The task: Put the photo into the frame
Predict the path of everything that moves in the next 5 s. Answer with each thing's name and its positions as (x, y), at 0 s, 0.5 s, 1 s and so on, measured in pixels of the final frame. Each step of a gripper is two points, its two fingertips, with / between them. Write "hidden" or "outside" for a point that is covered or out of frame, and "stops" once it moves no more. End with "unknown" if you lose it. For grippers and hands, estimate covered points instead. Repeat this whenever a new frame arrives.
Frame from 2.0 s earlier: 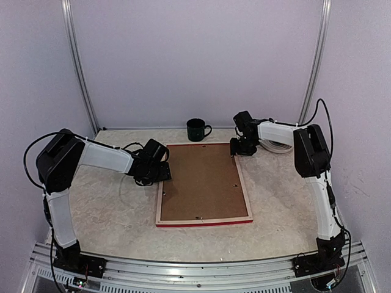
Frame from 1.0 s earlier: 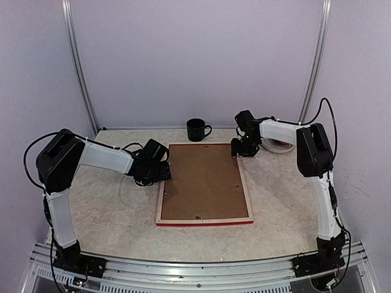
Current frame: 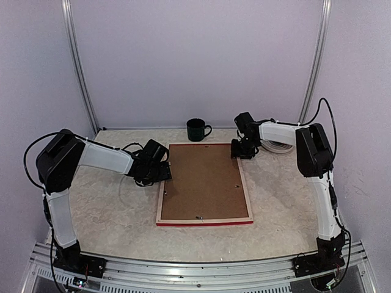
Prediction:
robot's left gripper: (154, 178)/(169, 174) (154, 178)/(169, 173) (154, 178)/(169, 173) (154, 178)/(169, 173) (154, 178)/(169, 173) (154, 178)/(169, 173) (152, 180)/(167, 175) (148, 183)/(168, 177) (142, 193)/(163, 187) stops
robot's right gripper: (232, 156)/(241, 157) (234, 155)/(241, 157) (235, 155)/(240, 157) (235, 155)/(240, 157) (235, 155)/(240, 158) (235, 155)/(239, 157) (230, 145)/(250, 148) (233, 183)/(253, 176) (234, 182)/(253, 174) (233, 188)/(252, 179) (232, 186)/(252, 177)

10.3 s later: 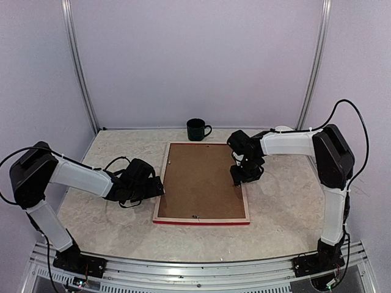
robot's right gripper: (235, 184)/(247, 181) (239, 184)/(246, 183) (239, 183)/(245, 183) (238, 184)/(246, 183) (240, 181)/(251, 180) (238, 183)/(249, 182) (239, 183)/(245, 183) (238, 183)/(246, 182) (235, 175)/(247, 174) stops

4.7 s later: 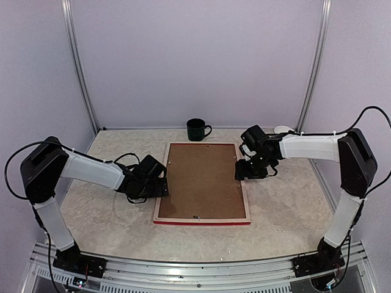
robot's left gripper: (144, 192)/(166, 189) (146, 193)/(166, 190) (149, 193)/(165, 190) (151, 192)/(165, 190) (144, 190)/(163, 187) (149, 166)/(168, 161) (150, 165)/(168, 161) (155, 164)/(172, 160) (155, 164)/(170, 161) (155, 163)/(169, 160) (158, 162)/(172, 159)

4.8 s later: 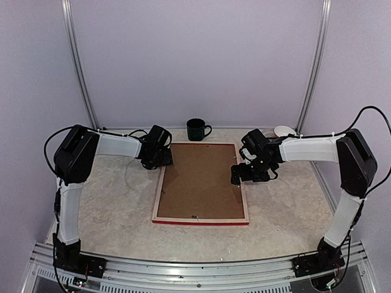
robot's left gripper: (156, 163)/(170, 160) (156, 163)/(170, 161) (157, 164)/(170, 162) (158, 163)/(170, 160) (157, 163)/(170, 161) (157, 164)/(170, 162) (158, 163)/(169, 161) (162, 162)/(168, 161) (163, 161)/(166, 161) (152, 158)/(163, 156) (155, 168)/(170, 166)

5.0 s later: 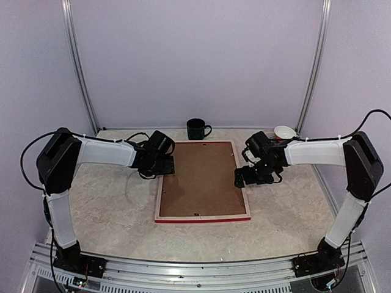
red-edged wooden picture frame: (202, 181) (202, 181) (202, 181) (202, 181) (202, 181) (203, 188) (205, 197) (206, 200) (206, 200) (205, 202) (205, 203)
robot's left gripper: (156, 169)/(171, 167) (155, 159)/(175, 156) (151, 165)/(167, 163) (154, 172)/(166, 170) (160, 173)/(165, 172) (162, 179)/(165, 179) (162, 187)/(165, 187) (165, 189)/(168, 189) (165, 189)/(168, 189) stops
robot's right gripper: (235, 185)/(256, 181) (233, 183)/(254, 179) (229, 167)/(250, 164) (233, 169)/(244, 167) (235, 171)/(242, 171) (237, 177)/(242, 177) (241, 193)/(247, 193) (244, 170)/(264, 168) (235, 161)/(253, 157) (239, 165)/(257, 160) (243, 173)/(258, 172)

